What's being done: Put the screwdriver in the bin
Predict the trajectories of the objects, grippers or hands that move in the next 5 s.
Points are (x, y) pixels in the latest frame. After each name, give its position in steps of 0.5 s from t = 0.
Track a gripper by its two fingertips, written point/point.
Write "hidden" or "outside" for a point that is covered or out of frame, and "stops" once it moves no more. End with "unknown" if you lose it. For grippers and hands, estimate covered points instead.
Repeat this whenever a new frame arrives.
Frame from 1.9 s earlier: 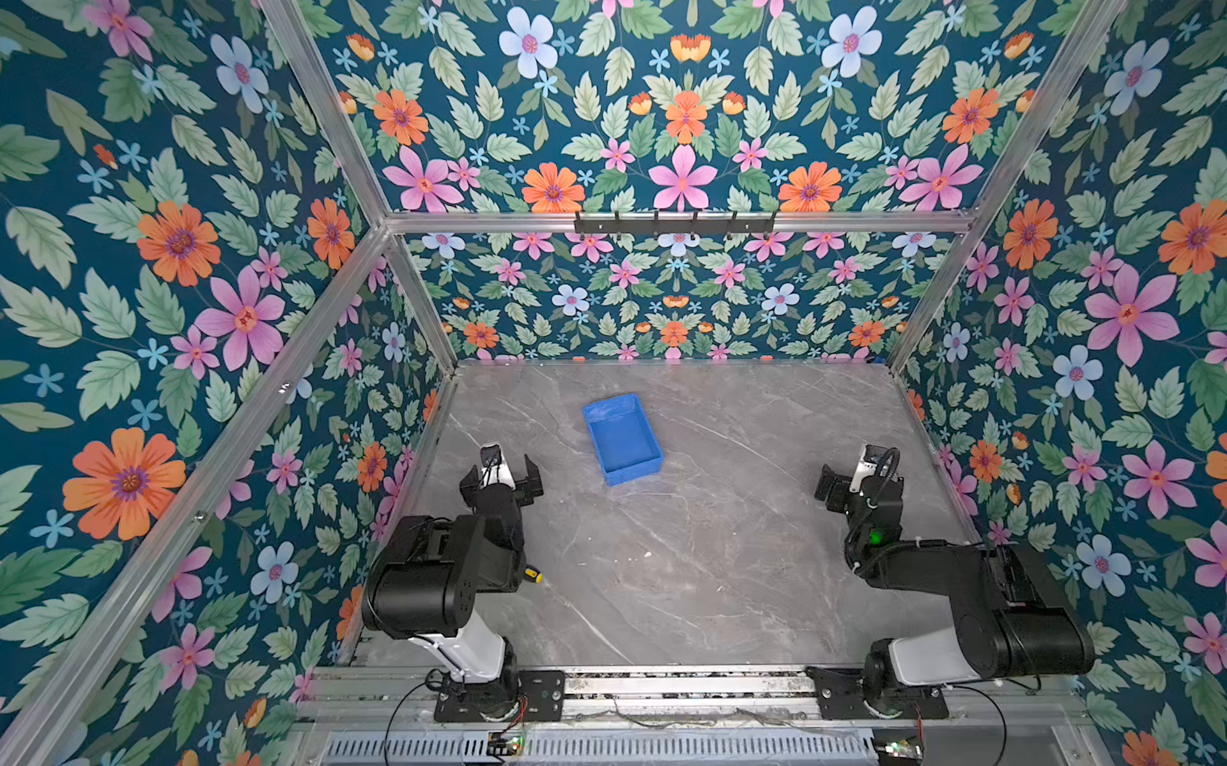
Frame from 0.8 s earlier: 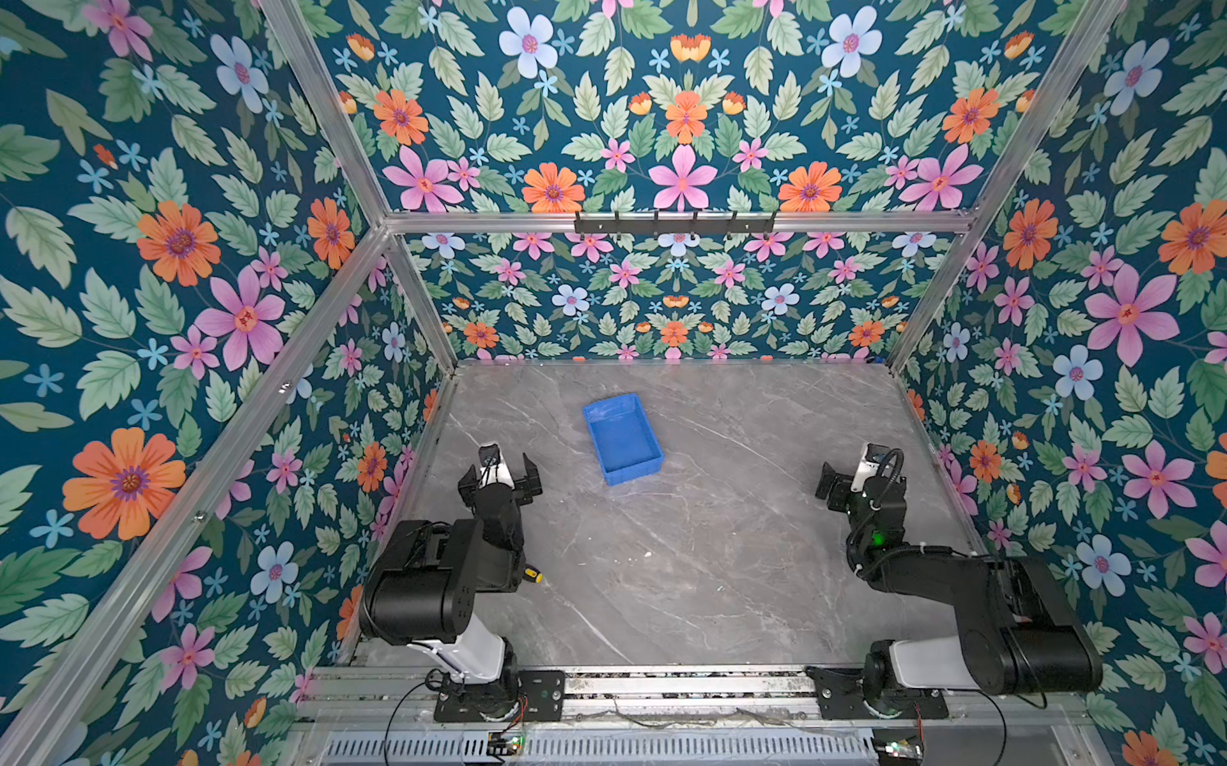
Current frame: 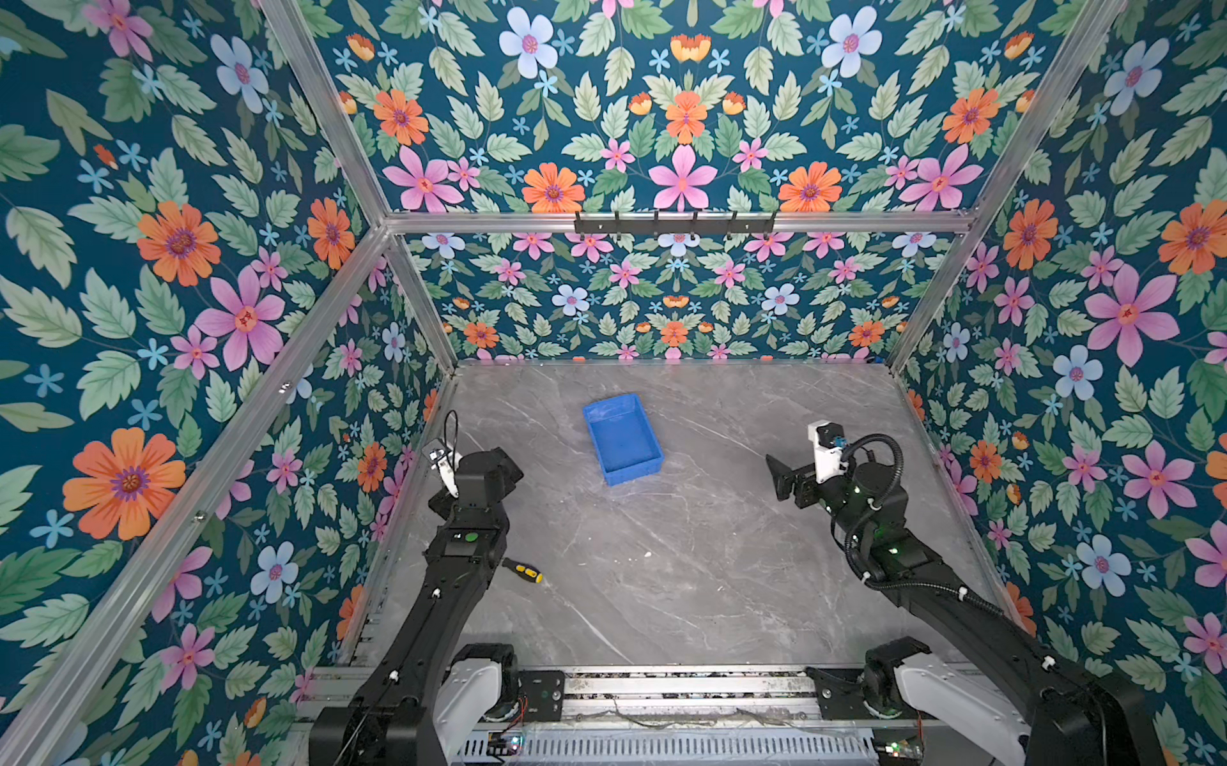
left gripper: (433, 496)/(498, 456) (437, 544)/(502, 508) (471, 578)/(519, 533) (487, 592)/(528, 544) (489, 592)/(525, 548) (489, 590)/(520, 546) (491, 591)/(523, 546) (495, 592)/(529, 547) (510, 588)/(539, 550) (519, 580)/(536, 558) (526, 561)/(538, 546)
right gripper: (767, 456)/(815, 444) (674, 504)/(717, 478) (633, 536)/(675, 504) (622, 547)/(664, 514) stops

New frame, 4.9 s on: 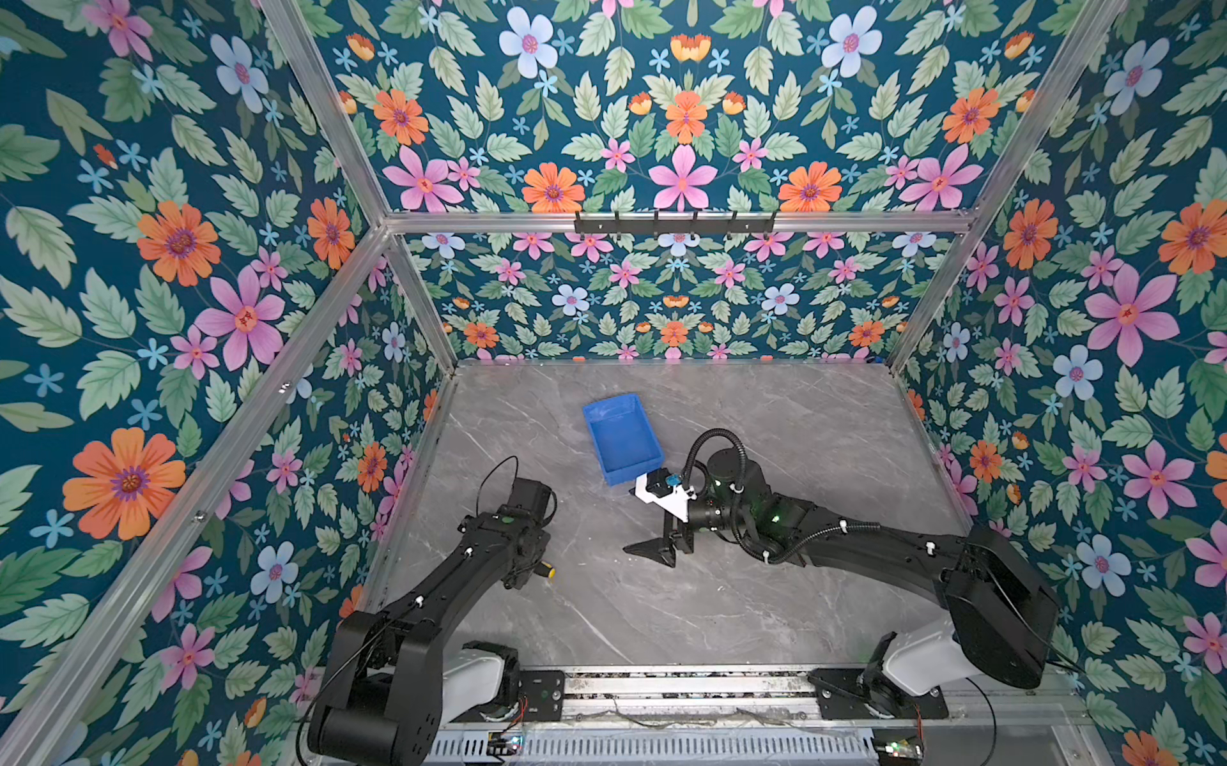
black and yellow screwdriver: (525, 559) (541, 514) (568, 468) (604, 442) (624, 437) stops
left gripper: (523, 571)/(535, 555) (538, 525)/(550, 511) (565, 479)/(578, 466) (600, 451)/(614, 441) (620, 445)/(634, 437) (621, 450)/(643, 438) (612, 447)/(651, 426) (588, 440)/(639, 421) (545, 452)/(608, 439) (499, 470)/(561, 459) (475, 473)/(531, 463)
right gripper: (623, 550)/(663, 517) (633, 535)/(674, 505) (648, 521)/(690, 493) (666, 516)/(709, 490) (676, 518)/(720, 493) (679, 518)/(721, 494) (680, 515)/(722, 492) (681, 509)/(725, 487) (710, 492)/(757, 475) (772, 475)/(823, 469) (804, 471)/(855, 471)

